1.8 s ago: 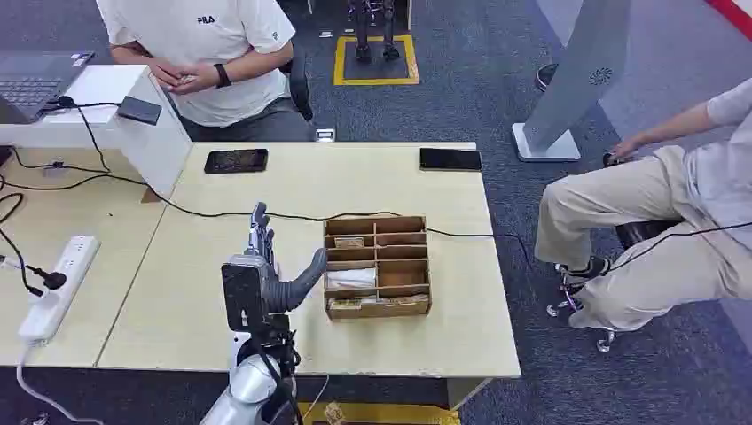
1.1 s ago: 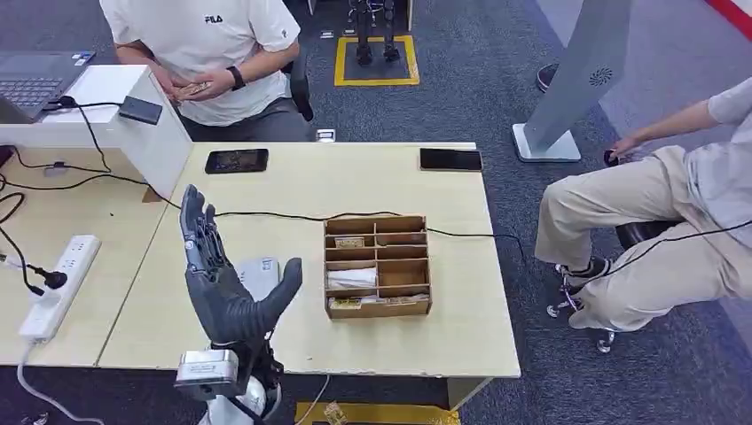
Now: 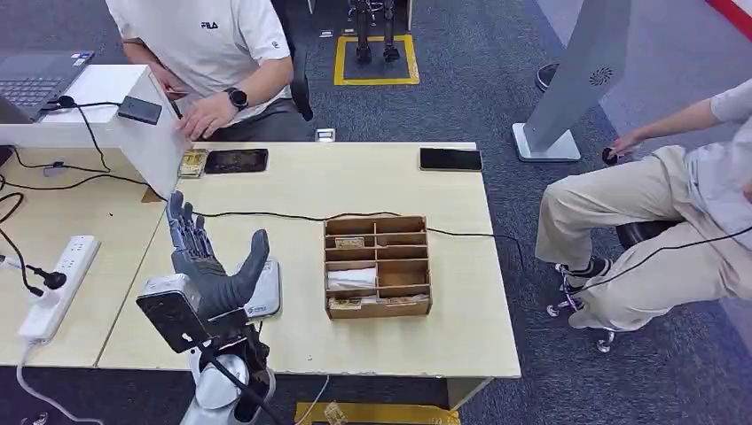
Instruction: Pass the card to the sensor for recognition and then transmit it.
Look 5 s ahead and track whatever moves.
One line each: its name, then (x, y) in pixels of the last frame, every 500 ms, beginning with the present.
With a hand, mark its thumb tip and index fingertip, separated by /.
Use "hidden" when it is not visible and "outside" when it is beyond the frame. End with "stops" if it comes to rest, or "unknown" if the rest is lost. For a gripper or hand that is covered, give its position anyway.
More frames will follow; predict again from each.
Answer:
yellow printed card: hidden (192, 90) (213, 118) (234, 147) (254, 170) (265, 173) (276, 177) (284, 180) (263, 178) (211, 190) (209, 225)
gray robot hand: (261, 231)/(176, 193) (266, 241)/(183, 201) (280, 235)/(197, 186) (294, 230)/(210, 171) (304, 223)/(225, 161) (297, 210)/(244, 166) (290, 197)/(263, 172) (284, 187)/(278, 175) (269, 183)/(263, 173) (211, 191)/(206, 182) (211, 227)/(204, 217)
human hand with wristwatch (person in white) on the right: (182, 121)/(180, 135) (197, 89)/(195, 97) (218, 111)/(219, 118) (239, 132)/(243, 139) (258, 151)/(264, 157) (271, 160)/(275, 167) (284, 170)/(285, 177) (295, 177)/(294, 186) (276, 225)/(283, 239) (259, 261)/(266, 282) (243, 235)/(253, 253)
human hand (operator) on the right: outside outside outside outside (656, 164)/(648, 177) (642, 164)/(634, 175) (627, 164)/(620, 174) (620, 164)/(613, 175) (669, 217)/(660, 229) (679, 264)/(676, 274) (651, 276)/(650, 285)

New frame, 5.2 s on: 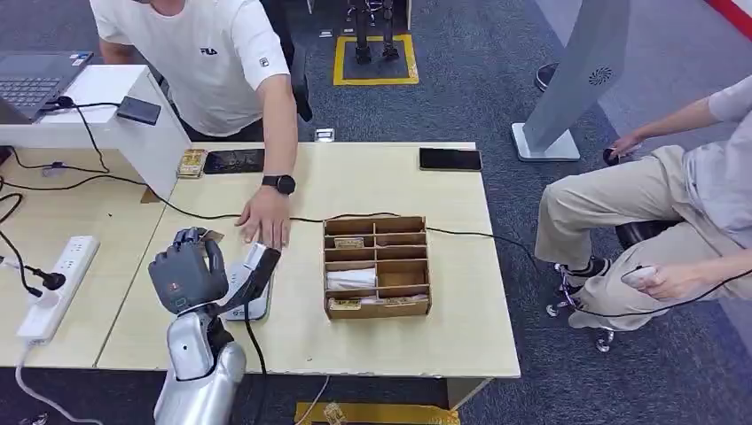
yellow printed card: (208, 238) hidden hidden hidden (274, 271) (275, 225) (291, 171) (252, 168) (237, 173) (220, 154) (239, 156)
gray robot hand: (210, 242)/(203, 231) (244, 267)/(242, 258) (260, 277)/(257, 266) (268, 277)/(265, 266) (276, 277)/(274, 265) (276, 228)/(270, 217) (293, 174)/(286, 161) (257, 170)/(243, 157) (245, 175)/(227, 160) (249, 172)/(205, 146) (265, 203)/(206, 155)
human hand with wristwatch (person in white) on the right: (237, 224)/(248, 242) (249, 220)/(260, 241) (250, 218)/(262, 242) (252, 212)/(270, 235) (255, 205)/(277, 228) (257, 198)/(280, 218) (277, 190)/(290, 209) (264, 167)/(268, 180) (251, 162)/(251, 171) (224, 144)/(223, 152) (241, 144)/(242, 151)
human hand (operator) on the right: (640, 281)/(639, 290) (630, 287)/(632, 294) (624, 280)/(629, 288) (638, 250)/(639, 258) (652, 220)/(649, 229) (615, 150)/(610, 161) (575, 142)/(558, 160) (573, 167)/(564, 188) (582, 173)/(574, 197) (634, 161)/(623, 185) (679, 155)/(670, 176)

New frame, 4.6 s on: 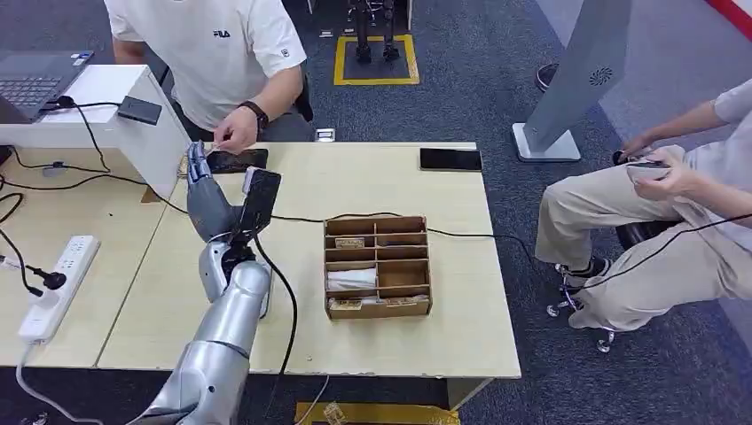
yellow printed card: (216, 149) (245, 157) (274, 166) (286, 169) (286, 169) (255, 121) (134, 84) (106, 77) stops
gray robot hand: (250, 171)/(200, 142) (269, 211)/(208, 158) (287, 250)/(215, 174) (329, 289)/(286, 208) (386, 328)/(399, 254) (392, 321)/(412, 250) (384, 317)/(411, 252) (375, 318)/(405, 258) (370, 318)/(402, 262) (367, 318)/(398, 262) (360, 315)/(389, 256)
human hand with wristwatch (person in white) on the right: (217, 140)/(216, 148) (247, 145)/(249, 152) (277, 150)/(282, 157) (271, 146)/(280, 157) (242, 135)/(254, 153) (244, 102)/(251, 114) (139, 67)/(132, 61) (193, 108)/(197, 117) (243, 146)/(250, 166) (242, 141)/(248, 164) (233, 140)/(240, 162)
human hand (operator) on the right: (646, 157)/(635, 182) (687, 154)/(679, 174) (728, 151)/(723, 166) (730, 142)/(727, 155) (704, 127)/(704, 141) (689, 132)/(686, 143) (665, 150)/(669, 159) (651, 165)/(658, 174) (644, 176)/(652, 186) (641, 182)/(649, 193) (641, 186)/(649, 196)

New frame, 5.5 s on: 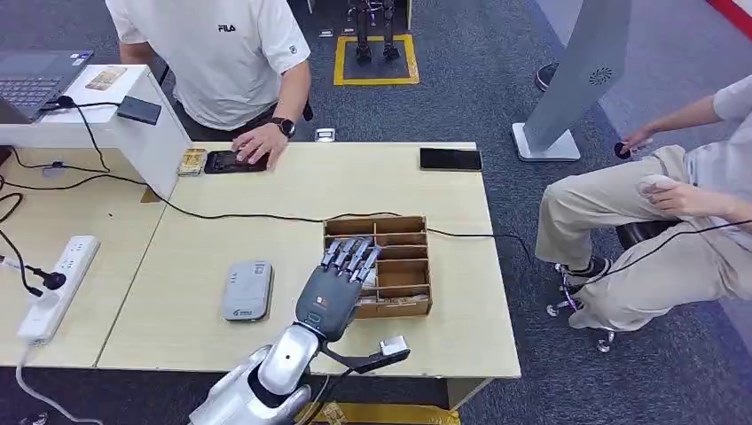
yellow printed card: hidden hidden hidden hidden hidden hidden (336, 309) (334, 308) (331, 308) (329, 308) (331, 282)
gray robot hand: (351, 312)/(380, 248) (352, 308)/(371, 277) (353, 308)/(369, 292) (351, 309)/(369, 277) (351, 311)/(370, 257) (346, 312)/(363, 261) (336, 316)/(356, 267) (330, 316)/(348, 274) (329, 314)/(340, 293) (328, 313)/(338, 297) (329, 289)/(341, 270)
human hand with wristwatch (person in white) on the right: (233, 146)/(239, 160) (235, 148)/(241, 162) (234, 148)/(241, 162) (234, 149)/(239, 162) (234, 150)/(239, 163) (236, 152)/(244, 167) (237, 149)/(247, 165) (242, 146)/(252, 161) (257, 140)/(265, 154) (254, 137)/(264, 153) (231, 133)/(238, 162)
human hand (operator) on the right: (643, 189)/(649, 198) (640, 194)/(647, 202) (636, 194)/(643, 203) (636, 189)/(642, 201) (641, 189)/(643, 200) (642, 192)/(645, 204) (642, 196)/(646, 207) (644, 198)/(647, 208) (645, 194)/(645, 205) (650, 185)/(649, 196) (656, 143)/(646, 153)

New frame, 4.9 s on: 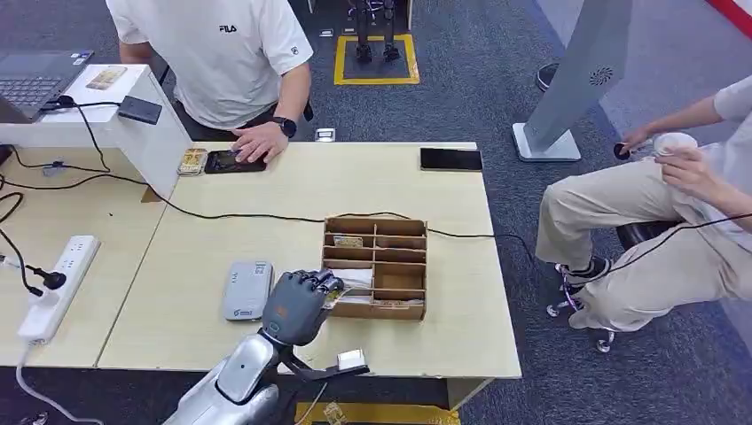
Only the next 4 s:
yellow printed card: (334, 297) (320, 221) (323, 180) (306, 177) (280, 182) hidden (189, 148) (191, 158) (192, 161)
gray robot hand: (328, 306)/(342, 286) (331, 220)/(335, 205) (331, 183)/(334, 169) (305, 183)/(306, 170) (280, 189)/(276, 169) (291, 192)/(278, 151) (298, 195)/(275, 137) (299, 199)/(263, 131) (243, 203)/(166, 151)
human hand with wristwatch (person in white) on the right: (231, 131)/(237, 161) (231, 137)/(242, 166) (244, 129)/(255, 161) (295, 162)/(309, 176) (284, 178)/(287, 187) (288, 166)/(288, 179) (224, 140)/(229, 152) (181, 139)/(185, 149) (197, 137)/(198, 157)
human hand (operator) on the left: (620, 149)/(627, 154) (622, 150)/(627, 155) (635, 143)/(638, 150) (628, 149)/(635, 154) (627, 148)/(635, 152) (627, 147)/(635, 152) (627, 143)/(633, 149) (621, 146)/(628, 151) (618, 148)/(626, 153)
human hand (operator) on the right: (666, 149)/(656, 160) (613, 116)/(609, 128) (580, 130)/(570, 140) (566, 159)/(557, 171) (568, 157)/(560, 169) (568, 151)/(562, 164) (603, 143)/(590, 161) (701, 155)/(681, 176) outside

